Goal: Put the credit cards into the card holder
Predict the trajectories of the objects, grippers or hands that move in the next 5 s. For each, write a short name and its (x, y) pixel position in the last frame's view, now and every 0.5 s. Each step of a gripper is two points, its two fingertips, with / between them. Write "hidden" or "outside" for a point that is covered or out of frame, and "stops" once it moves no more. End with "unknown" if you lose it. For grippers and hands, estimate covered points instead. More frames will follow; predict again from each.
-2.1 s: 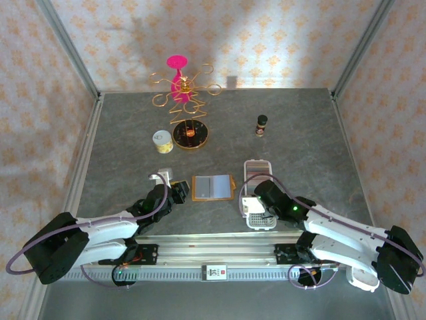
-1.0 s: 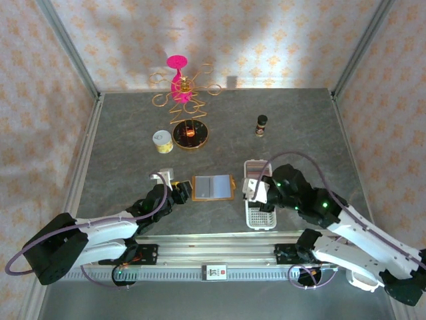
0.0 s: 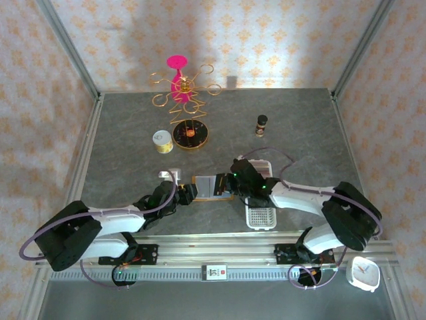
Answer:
black credit card: (220, 185) (217, 181) (216, 182) (214, 184) (213, 186) (212, 187) (211, 187) (212, 187) (212, 187) (209, 187) (207, 186)
robot's right gripper: (223, 182)/(223, 182) (221, 179)/(221, 179) (219, 180)/(219, 180) (217, 182)/(217, 182) (217, 186)/(217, 186) (215, 185)/(215, 185) (215, 186)/(215, 186) (216, 186)/(217, 186) (215, 186)/(215, 186) (213, 186)/(213, 186) (211, 185)/(215, 186)

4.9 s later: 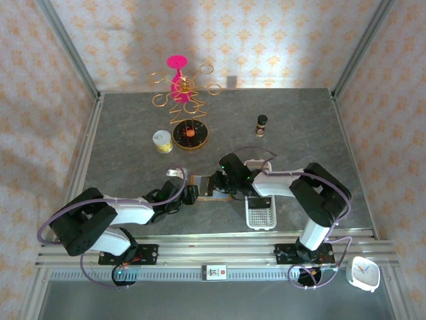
robot's right gripper: (210, 184)/(213, 185) (214, 186)/(215, 186) (209, 185)/(210, 185) (208, 184)/(209, 184) (217, 185)/(222, 186) (218, 188)/(226, 189) (212, 186)/(220, 188) (206, 184)/(213, 186) (201, 180)/(208, 183) (201, 177)/(208, 179) (212, 177)/(222, 179)

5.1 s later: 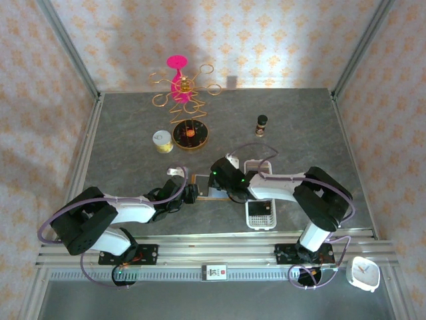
robot's left gripper: (190, 187)/(196, 187) (190, 187)/(196, 187) (190, 187)/(196, 187) (190, 187)/(196, 187) (190, 187)/(196, 187) (190, 187)/(196, 187) (190, 187)/(196, 187) (186, 183)/(192, 182) (179, 182)/(185, 181) stops
robot's right gripper: (213, 179)/(224, 181) (216, 179)/(226, 181) (217, 180)/(227, 182) (214, 180)/(224, 182) (210, 181)/(220, 183) (207, 180)/(217, 183) (203, 177)/(213, 181) (192, 173)/(203, 178) (206, 151)/(226, 145) (248, 203)/(253, 177) (260, 215)/(258, 190)

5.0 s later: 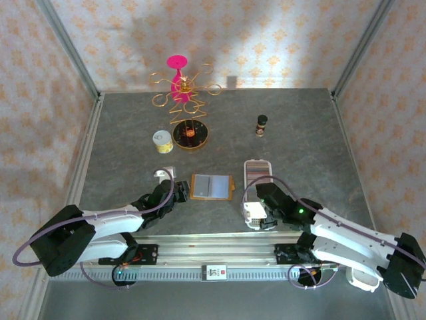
robot's right gripper: (260, 215)/(258, 190) (260, 210)/(257, 187) (260, 205)/(259, 185) (261, 203)/(260, 191) (261, 200)/(260, 194) (261, 199)/(260, 193) (261, 208)/(260, 184) (259, 206)/(257, 186) (258, 200)/(258, 189) (259, 198)/(259, 190) (260, 196)/(260, 193)

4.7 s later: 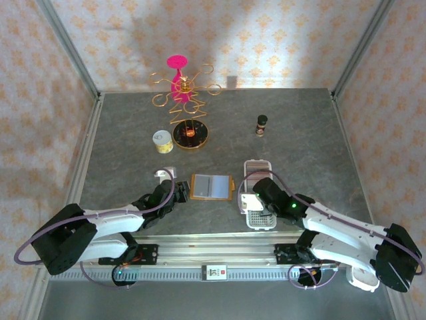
black credit card: hidden hidden (259, 209) (259, 209) (259, 208) hidden hidden hidden hidden hidden (221, 179)
robot's left gripper: (180, 183)/(186, 182) (180, 183)/(186, 182) (181, 183)/(187, 182) (181, 183)/(187, 183) (182, 184)/(188, 183) (182, 183)/(188, 183) (182, 183)/(188, 183) (182, 184)/(188, 184) (183, 185)/(189, 185) (182, 186)/(194, 185) (187, 186)/(198, 187)
robot's right gripper: (259, 197)/(259, 191) (260, 197)/(260, 193) (257, 199)/(257, 194) (258, 210)/(259, 185) (257, 208)/(257, 185) (258, 202)/(258, 185) (259, 199)/(258, 189) (259, 195)/(259, 192) (259, 194)/(259, 194) (247, 188)/(247, 188) (224, 176)/(224, 176)

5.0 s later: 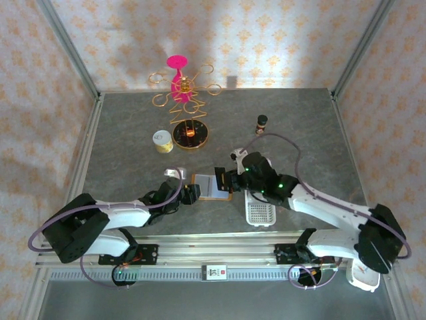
black credit card: (221, 179) (216, 185) (214, 180) (216, 179) (215, 180) (214, 182) (213, 183) stops
robot's right gripper: (224, 175)/(224, 175) (218, 181)/(218, 181) (216, 177)/(216, 177) (219, 176)/(219, 176) (219, 173)/(219, 173) (220, 175)/(220, 175) (217, 181)/(217, 181) (215, 182)/(215, 182) stops

